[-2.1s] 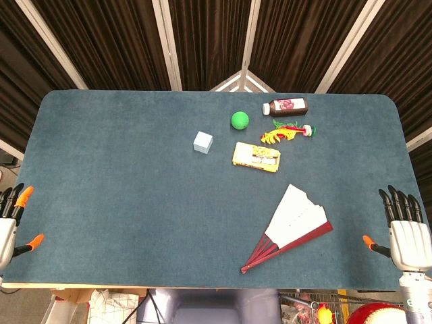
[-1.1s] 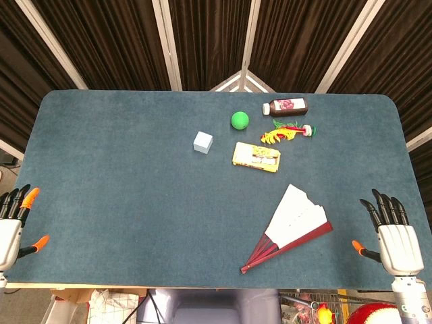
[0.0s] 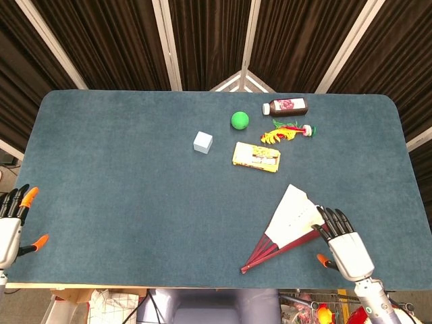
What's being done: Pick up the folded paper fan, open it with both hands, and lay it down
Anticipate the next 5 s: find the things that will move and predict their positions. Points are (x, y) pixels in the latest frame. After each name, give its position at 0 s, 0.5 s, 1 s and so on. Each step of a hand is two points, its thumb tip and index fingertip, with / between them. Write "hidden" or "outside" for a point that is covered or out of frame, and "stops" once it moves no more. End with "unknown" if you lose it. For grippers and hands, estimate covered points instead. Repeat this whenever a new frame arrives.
white paper fan with dark red ribs: (291, 226) (291, 226) (291, 226) (291, 226) (291, 226) (291, 227) (293, 227) (299, 222) (291, 211) (279, 196) (263, 189)
left robot hand: (47, 236)/(37, 188) (48, 235)/(38, 188) (47, 234)/(37, 187) (46, 229)/(34, 182) (49, 229)/(39, 182) (51, 230)/(41, 183) (52, 230)/(42, 184) (53, 232)/(44, 185) (53, 232)/(45, 186) (57, 232)/(51, 186) (68, 229)/(64, 183)
right robot hand: (318, 255)/(313, 226) (310, 259)/(305, 235) (299, 258)/(295, 237) (294, 255)/(291, 236) (292, 252)/(290, 237) (291, 250)/(290, 240) (293, 249)/(292, 241) (301, 242)/(299, 233) (297, 227)/(297, 220) (286, 206)/(288, 200) (263, 199)/(264, 192)

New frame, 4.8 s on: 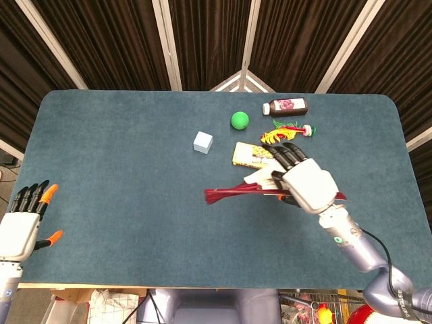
white paper fan with dark red ribs: (278, 187) (240, 191) (205, 201) (179, 212) (166, 222) (163, 226) (166, 225) (171, 219) (188, 208) (192, 187) (204, 173)
left robot hand: (61, 232)/(57, 186) (78, 226)/(74, 179) (97, 220)/(95, 173) (122, 222)/(123, 180) (136, 225)/(142, 184) (143, 224)/(153, 191) (150, 220)/(161, 207) (149, 215)/(156, 205) (138, 209)/(138, 196) (127, 199)/(126, 190) (127, 196)/(126, 188)
right robot hand: (279, 196)/(280, 188) (240, 205)/(240, 197) (207, 213)/(205, 205) (182, 224)/(182, 216) (170, 234)/(170, 226) (168, 238)/(168, 231) (173, 238)/(171, 229) (179, 235)/(179, 227) (206, 215)/(208, 208) (227, 196)/(230, 189) (247, 185)/(249, 179)

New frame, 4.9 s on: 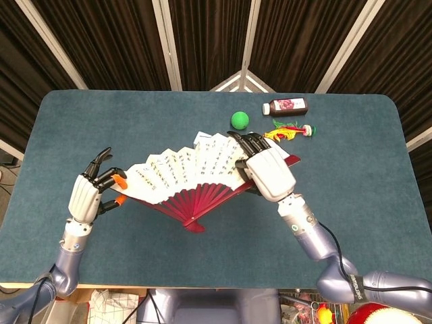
white paper fan with dark red ribs: (202, 176) (211, 165) (221, 159) (225, 164) (230, 176) (240, 170) (248, 165) (247, 160) (245, 152) (245, 154) (243, 141)
left robot hand: (126, 195)/(125, 188) (128, 197)/(128, 190) (135, 197)/(135, 189) (143, 200)/(143, 193) (151, 204)/(163, 182) (147, 203)/(156, 180) (144, 203)/(153, 177) (143, 204)/(151, 178) (138, 215)/(147, 188) (137, 222)/(146, 195) (138, 223)/(146, 196)
right robot hand: (244, 187)/(246, 180) (259, 179)/(261, 172) (272, 176)/(274, 170) (278, 180)/(279, 174) (277, 189)/(276, 181) (286, 180)/(281, 153) (293, 171)/(283, 132) (289, 163)/(276, 120) (282, 151)/(267, 101) (277, 133)/(285, 76) (282, 122)/(299, 62)

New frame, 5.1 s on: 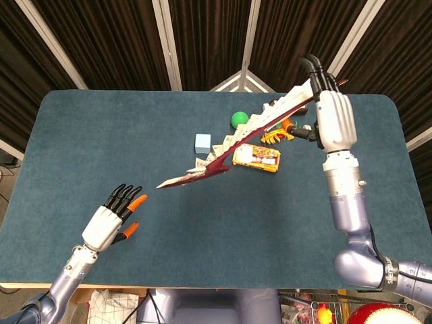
white paper fan with dark red ribs: (243, 138) (240, 153) (211, 140) (204, 140) (221, 143) (233, 152) (244, 155) (249, 158) (254, 162) (253, 171) (250, 176)
light blue cube: (203, 144) (203, 144) (203, 144) (203, 144) (203, 144) (202, 143) (188, 144) stops
left robot hand: (138, 223)/(146, 196) (136, 223)/(145, 195) (133, 221)/(140, 193) (130, 220)/(136, 191) (129, 218)/(134, 190) (132, 220)/(139, 192) (133, 222)/(140, 194) (131, 222)/(138, 194) (130, 222)/(137, 194) (129, 223)/(136, 194) (123, 219)/(129, 191)
right robot hand: (283, 120)/(302, 59) (262, 132)/(271, 79) (230, 121)/(238, 64) (227, 123)/(241, 68) (247, 128)/(261, 80) (269, 141)/(271, 92) (288, 152)/(280, 109) (295, 155)/(280, 120) (303, 158)/(289, 125) (317, 164)/(305, 130) (326, 167)/(320, 129)

